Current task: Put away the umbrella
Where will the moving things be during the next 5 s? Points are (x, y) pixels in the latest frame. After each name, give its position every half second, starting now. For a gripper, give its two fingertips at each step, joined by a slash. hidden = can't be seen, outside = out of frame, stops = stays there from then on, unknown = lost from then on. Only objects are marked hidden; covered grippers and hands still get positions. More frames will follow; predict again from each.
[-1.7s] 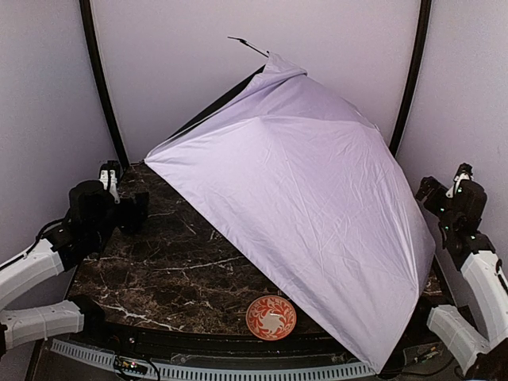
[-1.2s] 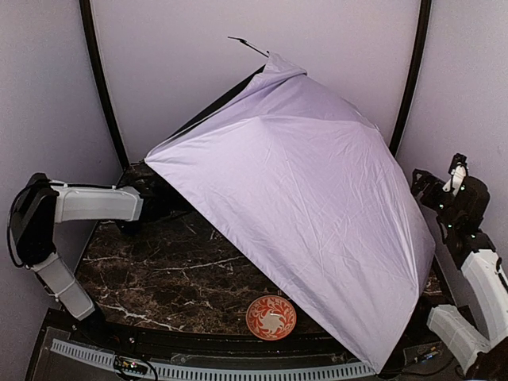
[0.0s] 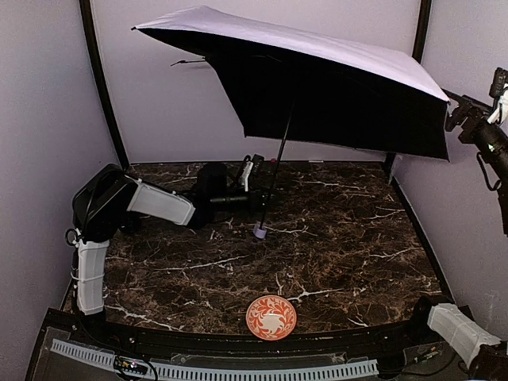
lavender umbrella: (302, 99) (278, 87) (265, 81) (278, 88) (297, 95) (316, 102) (310, 108) (304, 115) (301, 114) (298, 112) (297, 110)
robot's left gripper: (280, 195)/(281, 195) (273, 180)/(273, 180) (279, 191)/(280, 191) (281, 196)/(282, 197) (279, 207)/(280, 207) (278, 209)/(280, 210) (285, 198)/(293, 215) (276, 195)/(281, 212) (288, 206)/(290, 221) (290, 208)/(290, 209) (282, 200)/(283, 201)
robot's right gripper: (436, 91)/(459, 97) (445, 104)/(464, 101) (385, 155)/(391, 153) (284, 125)/(305, 126) (270, 107)/(278, 107) (268, 104)/(270, 104) (263, 111)/(263, 110) (263, 111)/(263, 110) (264, 108)/(264, 107) (261, 106)/(266, 104) (275, 111)/(277, 110)

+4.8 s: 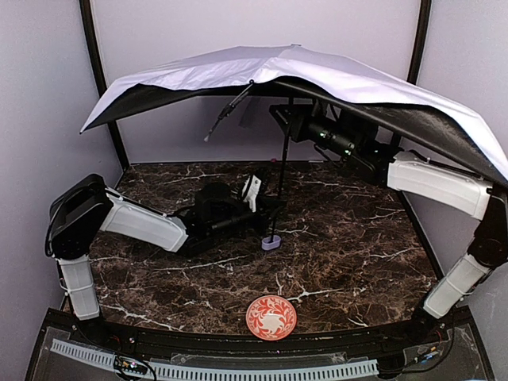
lavender umbrella: (295, 110) (279, 114) (231, 127) (235, 116) (240, 118) (242, 123) (240, 121) (240, 115) (242, 108) (259, 103) (254, 92)
robot's left gripper: (283, 201)/(284, 202) (276, 196)/(287, 211) (274, 193)/(276, 207) (277, 197)/(277, 198) (280, 199)/(281, 200) (280, 200)/(281, 201) (280, 200)/(281, 201) (281, 201)/(281, 202) (280, 197)/(281, 198) (278, 204)/(279, 205) (278, 180)/(278, 181)
robot's right gripper: (271, 108)/(278, 108) (269, 112)/(270, 112) (259, 99)/(258, 98) (261, 91)/(260, 90) (277, 69)/(281, 72) (277, 69)/(283, 71) (281, 66)/(285, 68) (285, 65)/(287, 66) (283, 68)/(284, 68) (288, 106)/(291, 105) (268, 169)/(272, 167)

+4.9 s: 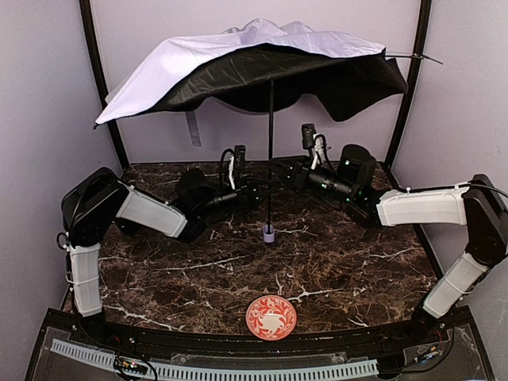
lavender umbrella: (256, 91) (240, 99) (241, 103) (250, 118) (257, 132) (280, 108) (275, 109) (280, 106) (290, 105) (292, 109) (301, 117)
robot's left gripper: (279, 183)/(279, 184) (274, 189)/(274, 189) (275, 194)/(275, 195) (276, 195)/(277, 196) (275, 189)/(282, 200) (282, 194)/(283, 195) (283, 191)/(284, 192) (284, 195)/(284, 196) stops
robot's right gripper: (270, 162)/(273, 161) (279, 155)/(285, 152) (271, 112)/(279, 106) (268, 105)/(280, 103) (274, 107)/(276, 107) (276, 80)/(276, 80) (284, 75)/(291, 75) (288, 67)/(294, 66) (287, 65)/(294, 65) (287, 71)/(290, 71) (285, 92)/(288, 92)

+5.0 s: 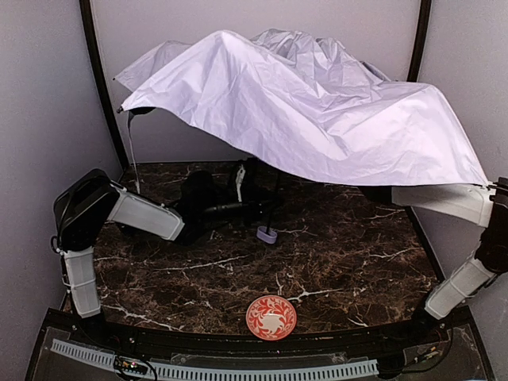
lavender umbrella: (302, 117) (287, 160) (294, 163) (295, 174) (301, 178) (316, 163) (333, 153) (345, 154) (348, 160) (354, 161) (357, 161)
robot's left gripper: (283, 196)/(283, 196) (278, 189)/(279, 190) (275, 200)/(276, 201) (279, 210)/(280, 211) (279, 205)/(281, 210) (257, 201)/(261, 211) (244, 215)/(245, 229) (268, 260)/(267, 262) (337, 326)/(337, 326) (330, 345)/(330, 345) (305, 326)/(305, 326)
robot's right gripper: (284, 97)/(287, 97) (270, 134)/(274, 133) (274, 153)/(277, 152) (276, 166)/(280, 165) (287, 166)/(291, 165) (305, 157)/(308, 156) (335, 128)/(339, 127) (337, 142)/(341, 141) (347, 153)/(351, 151) (358, 151)/(362, 150) (362, 149)/(365, 148)

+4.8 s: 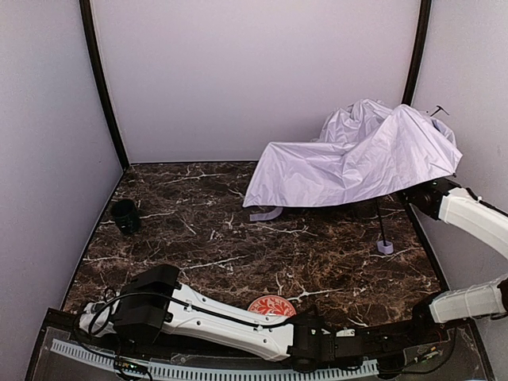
lavender umbrella: (356, 162) (360, 160) (361, 162) (361, 162) (363, 161) (367, 158) (370, 155) (375, 151) (378, 146) stops
red and white patterned bowl: (271, 317) (253, 309) (219, 284) (210, 275) hidden hidden hidden hidden (167, 229) (157, 212) (150, 199)
robot's left gripper: (311, 327)/(311, 327) (287, 323)/(287, 323) (239, 299)/(239, 299) (216, 304)/(216, 304) (205, 280)/(205, 280) (210, 270)/(210, 270) (219, 279)/(219, 279) (204, 264)/(204, 264) (184, 242)/(184, 242) (174, 221)/(174, 221) (165, 208)/(165, 208)
robot's right gripper: (360, 151)/(364, 150) (361, 149)/(365, 148) (360, 149)/(363, 148) (360, 148)/(363, 147) (360, 146)/(364, 145) (363, 143)/(367, 141) (366, 140)/(370, 138) (370, 133)/(374, 132) (371, 123)/(375, 122) (372, 119)/(375, 118) (370, 119)/(374, 117)

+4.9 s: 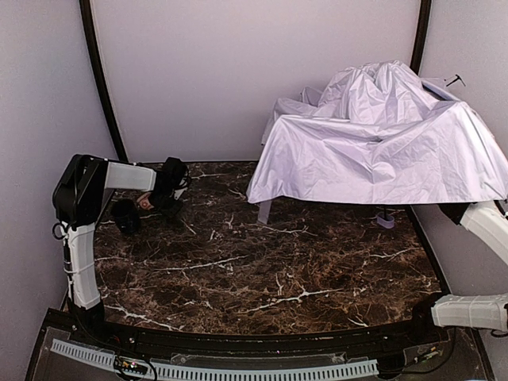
lavender umbrella: (379, 142) (371, 153) (342, 192) (306, 218) (269, 245) (272, 250) (276, 255) (277, 259) (278, 261) (279, 256) (279, 256)
robot's left gripper: (166, 210)/(166, 210) (191, 193)/(192, 195) (190, 145)/(199, 152) (217, 177)/(229, 190) (217, 199)/(232, 213) (228, 207)/(239, 227) (236, 198)/(246, 224) (252, 200)/(258, 220) (260, 219)/(260, 219) (262, 205)/(262, 205) (237, 175)/(252, 196)
robot's right gripper: (371, 119)/(375, 117) (360, 127)/(363, 125) (323, 167)/(325, 164) (309, 183)/(310, 179) (273, 244)/(274, 239) (279, 243)/(282, 222) (290, 231)/(299, 206) (307, 224)/(319, 200) (288, 183)/(299, 163) (277, 191)/(289, 185) (309, 219)/(322, 215)

